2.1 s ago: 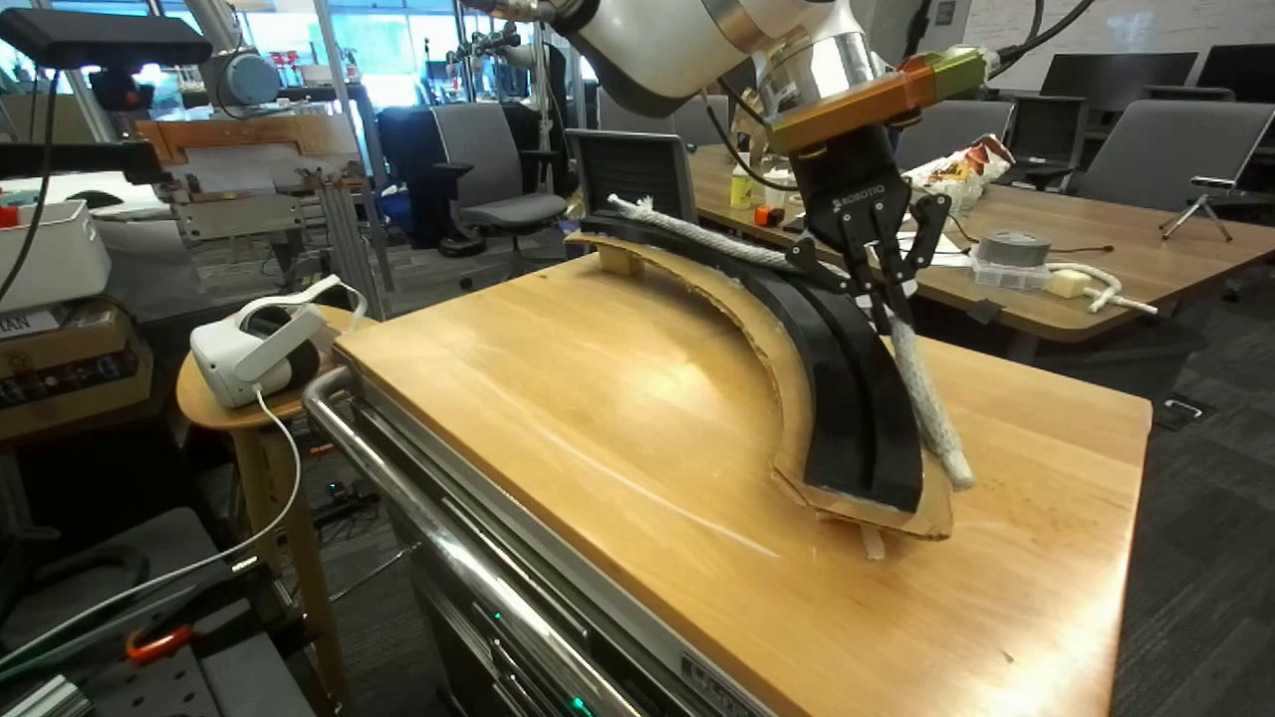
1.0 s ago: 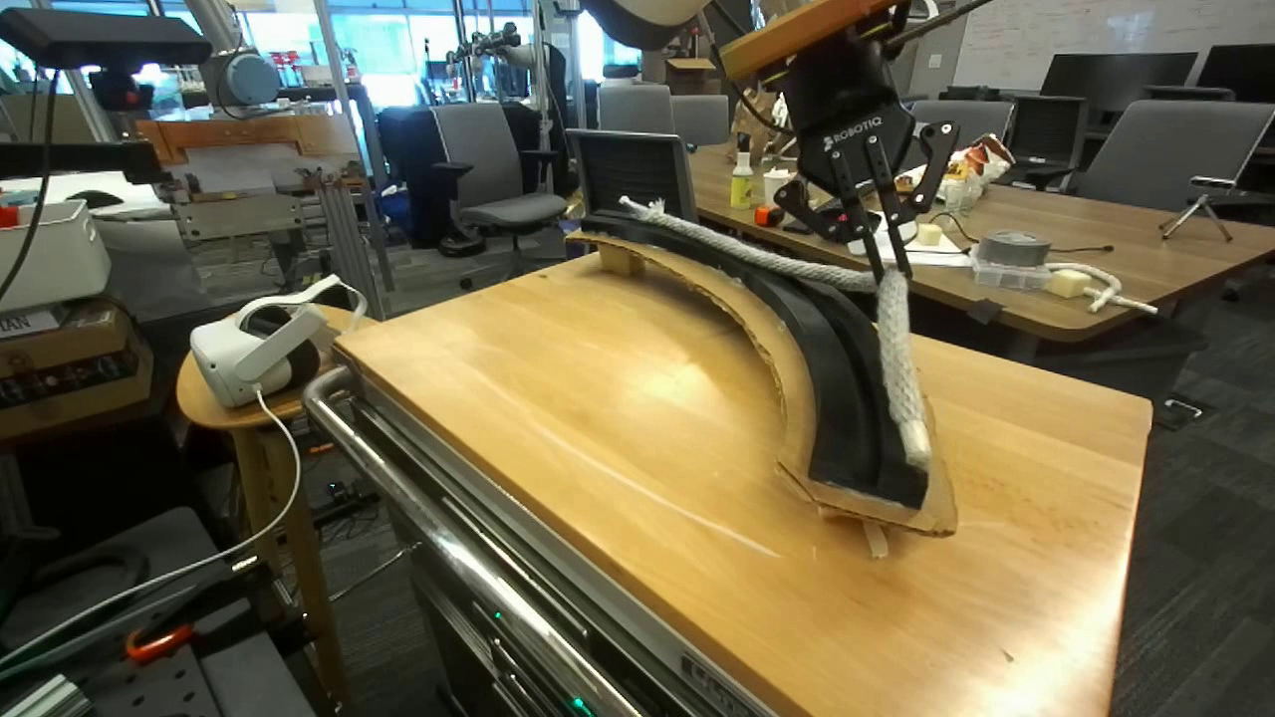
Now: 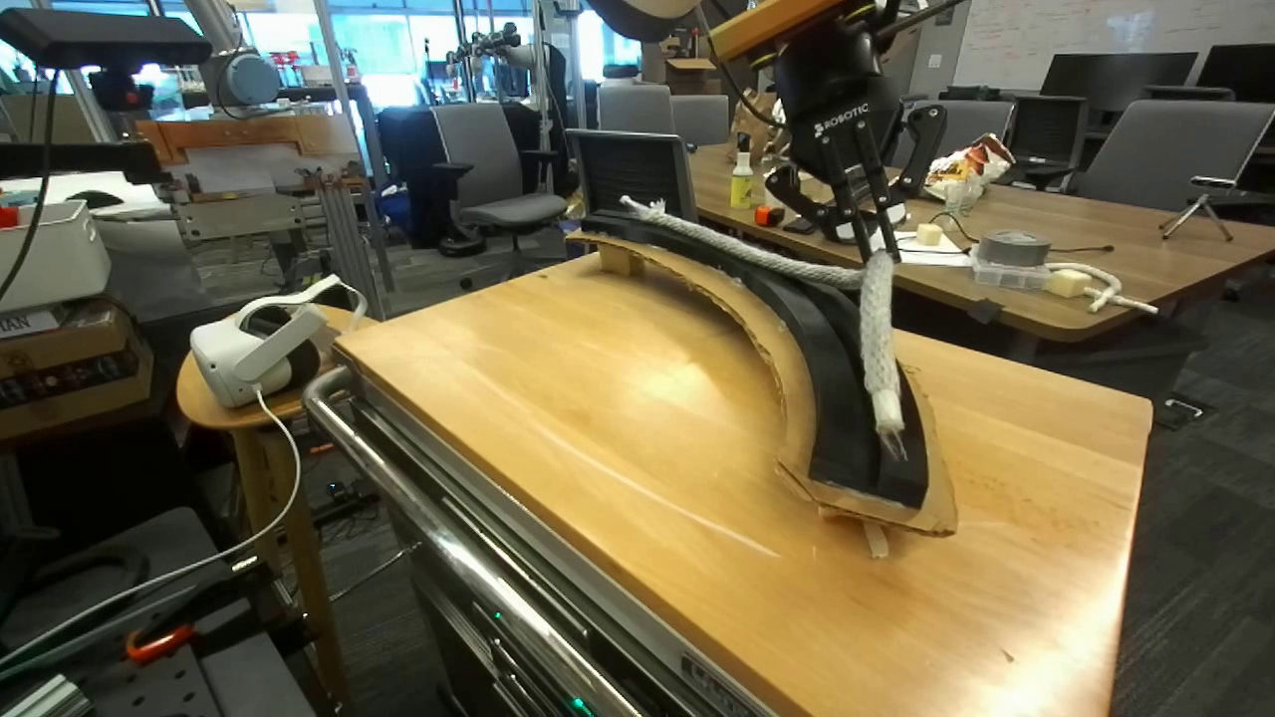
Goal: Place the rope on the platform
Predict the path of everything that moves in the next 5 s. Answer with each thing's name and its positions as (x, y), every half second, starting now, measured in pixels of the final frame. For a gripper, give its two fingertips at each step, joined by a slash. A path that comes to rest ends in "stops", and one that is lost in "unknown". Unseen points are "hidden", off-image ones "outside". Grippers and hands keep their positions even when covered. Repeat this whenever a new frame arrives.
gripper: (897, 264)/(879, 269) (896, 271)/(873, 278) (923, 256)/(832, 283) (964, 253)/(861, 295) (1018, 277)/(917, 327) (1081, 217)/(989, 289) (1201, 71)/(1102, 181) (1147, 134)/(1048, 230) (996, 105)/(892, 170) (903, 57)/(811, 106) (858, 130)/(780, 166)

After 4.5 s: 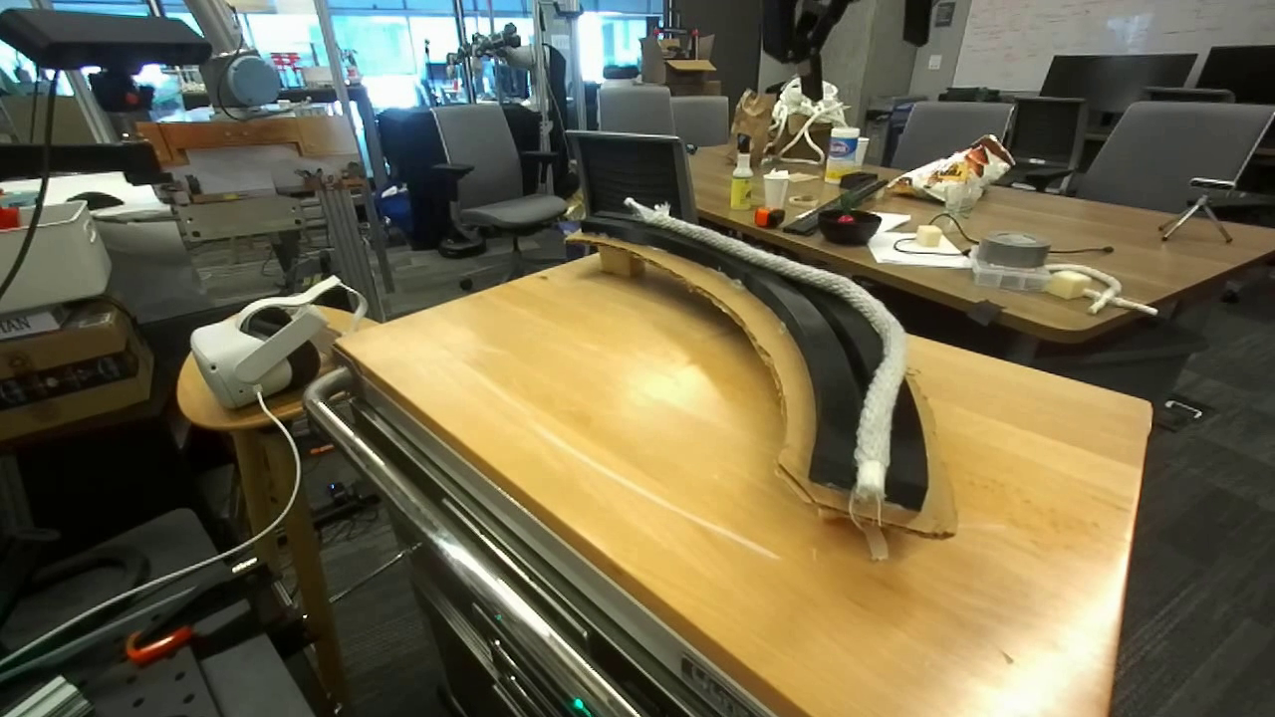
gripper: (911, 49)/(817, 101) (857, 129)/(779, 165) (871, 35)/(780, 77) outside (792, 2)/(675, 22) (948, 26)/(807, 56) (944, 95)/(810, 120) (917, 143)/(795, 164) (879, 167)/(777, 187) (855, 216)/(768, 233) (848, 241)/(769, 257)

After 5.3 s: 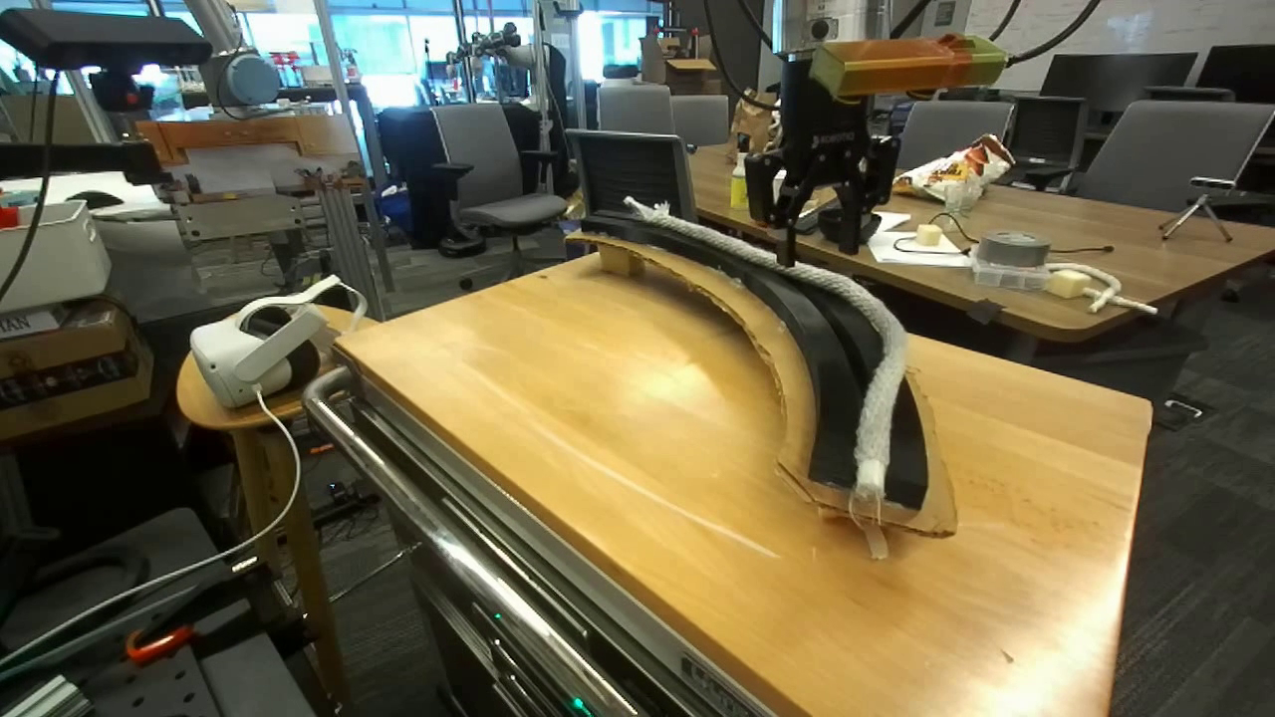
white rope: (847, 291) (847, 291) (847, 291) (847, 291) (847, 291) (842, 289) (836, 287) (830, 284) (820, 277) (816, 273) (807, 277)
gripper: (847, 256)/(789, 268) (874, 255)/(797, 271) (889, 270)/(811, 284) (893, 279)/(823, 289) (879, 291)/(826, 297) (865, 297)/(831, 301) (854, 288)/(844, 289) (826, 283)/(817, 283) (815, 271)/(805, 272) (816, 269)/(807, 269) (801, 273)/(792, 273)

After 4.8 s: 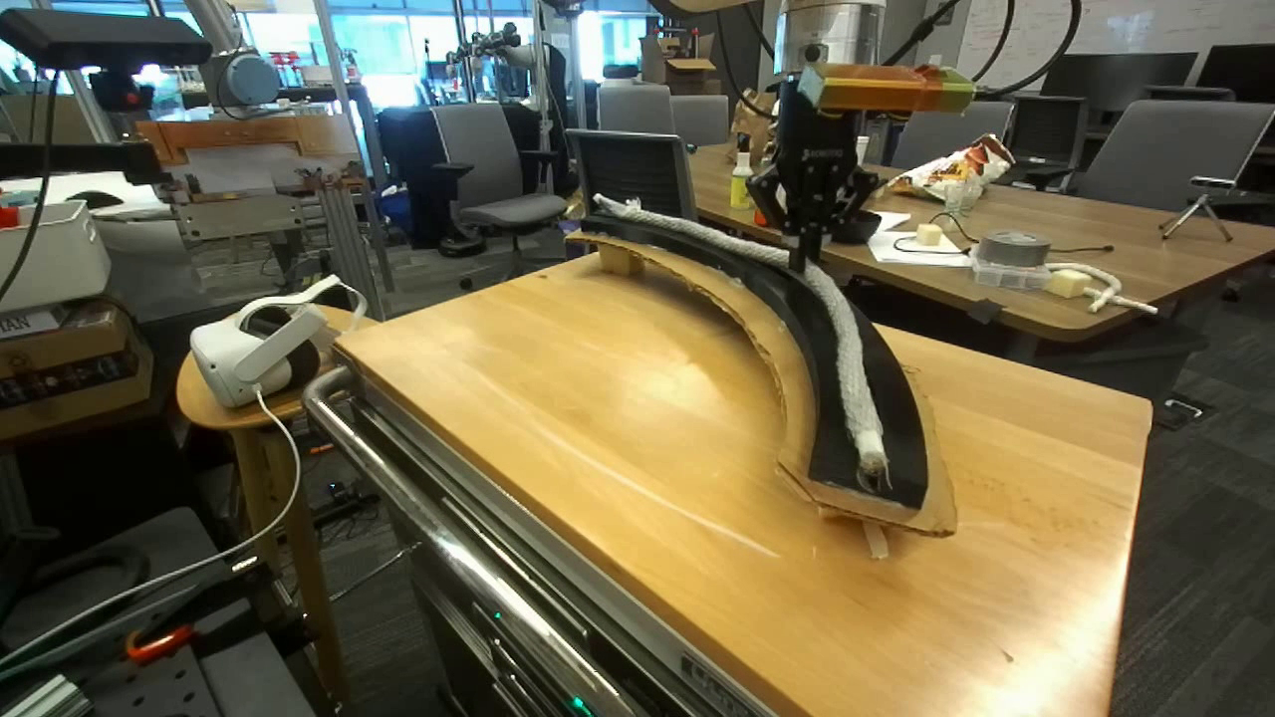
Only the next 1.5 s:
gripper: (809, 274)/(800, 274) (791, 270)/(780, 271) (835, 219)/(780, 227) (864, 57)/(783, 82)

